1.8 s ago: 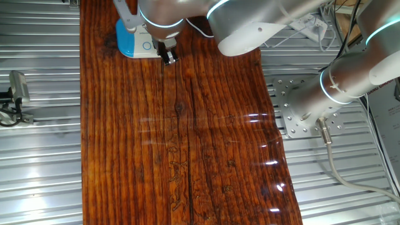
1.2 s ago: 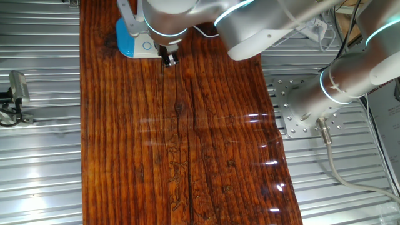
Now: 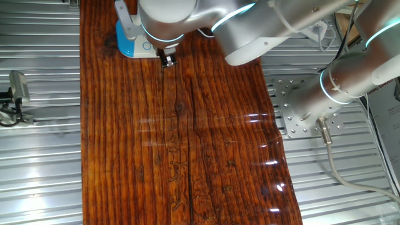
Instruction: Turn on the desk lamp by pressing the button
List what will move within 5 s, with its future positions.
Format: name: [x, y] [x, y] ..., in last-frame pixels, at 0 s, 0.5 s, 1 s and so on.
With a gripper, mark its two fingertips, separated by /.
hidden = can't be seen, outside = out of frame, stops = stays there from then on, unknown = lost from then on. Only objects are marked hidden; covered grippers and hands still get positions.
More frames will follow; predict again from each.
gripper: [160, 53]/[160, 53] [159, 48]/[159, 48] [159, 46]/[159, 46] [160, 44]/[160, 44] [159, 44]/[159, 44] [160, 43]/[160, 43] [159, 44]/[159, 44] [159, 44]/[159, 44] [163, 45]/[163, 45] [160, 44]/[160, 44] [154, 43]/[154, 43]

